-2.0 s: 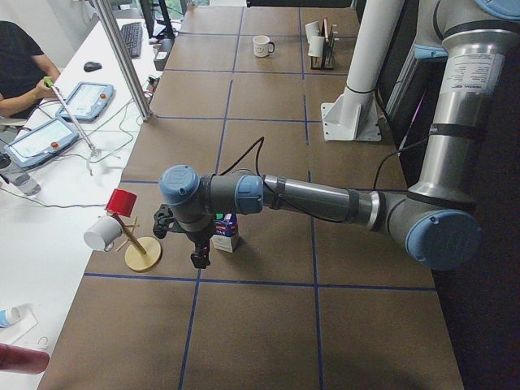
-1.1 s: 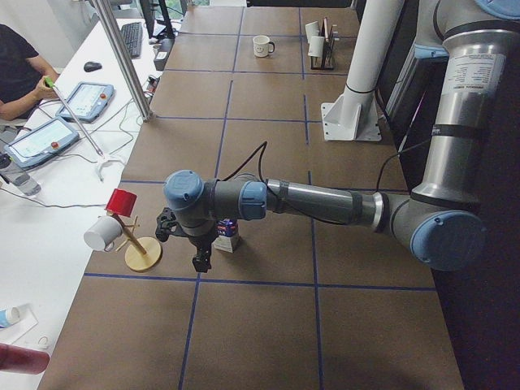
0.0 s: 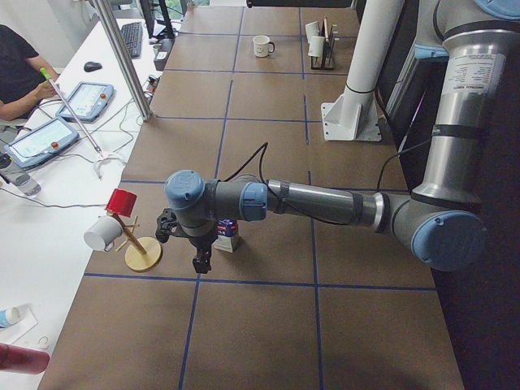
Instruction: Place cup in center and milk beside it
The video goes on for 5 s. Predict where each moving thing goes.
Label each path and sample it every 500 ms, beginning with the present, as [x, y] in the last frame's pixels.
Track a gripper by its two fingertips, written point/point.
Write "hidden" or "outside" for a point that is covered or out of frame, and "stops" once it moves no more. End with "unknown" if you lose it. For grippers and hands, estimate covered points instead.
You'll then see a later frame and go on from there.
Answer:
white mug with black handle: [262, 46] [262, 46] [262, 47] [261, 48] [259, 49] [254, 57] [246, 74] [243, 94] [240, 106] stops
left gripper: [201, 273]/[203, 266] [201, 272]/[202, 264] [200, 270]/[201, 263] [199, 268]/[201, 261] [199, 266]/[200, 259] [199, 265]/[200, 258] [199, 265]/[201, 258] [198, 263]/[200, 256] [198, 260]/[200, 252] [197, 253]/[199, 245] [199, 243]/[201, 236]
right gripper: outside outside [257, 31]/[257, 28] [257, 36]/[257, 33] [257, 42]/[257, 39] [252, 52]/[252, 49] [244, 69]/[244, 66] [241, 88]/[241, 85] [239, 99]/[239, 95] [236, 98]/[236, 94] [235, 90]/[235, 86]

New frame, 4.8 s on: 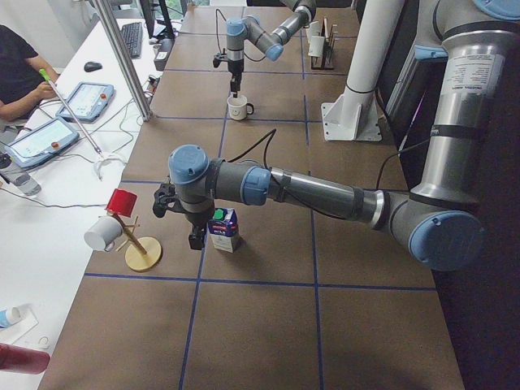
blue and white milk carton: [224, 231] [224, 231] [224, 230] [223, 229] [222, 227] [223, 216] [227, 170] [231, 124] [234, 110] stops
left gripper: [196, 249]/[198, 241] [202, 237]/[205, 230] [207, 228]/[210, 221] [210, 226]/[212, 219] [213, 224]/[215, 216] [216, 211]/[218, 204] [222, 160]/[222, 155] [227, 110]/[227, 106] [230, 95]/[230, 91] [230, 96]/[230, 92] [227, 99]/[228, 94]
right gripper: [235, 97]/[235, 93] [235, 80]/[235, 76] [236, 67]/[236, 64] [235, 67]/[235, 64] [235, 67]/[235, 64] [235, 64]/[235, 60] [238, 50]/[238, 47] [240, 37]/[240, 33] [240, 32]/[240, 29] stops

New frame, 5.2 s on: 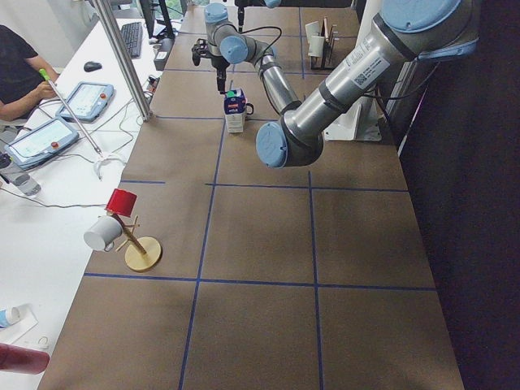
left gripper: [221, 93]/[222, 89] [211, 127]/[213, 121] [202, 164]/[205, 157] [197, 208]/[200, 201] [192, 253]/[196, 246] [194, 272]/[197, 264] [197, 276]/[200, 269] [200, 278]/[202, 270] [202, 279]/[205, 272] stops
right gripper: [240, 32]/[240, 28] [239, 22]/[239, 18] [238, 15]/[238, 11] outside outside outside outside outside outside outside outside

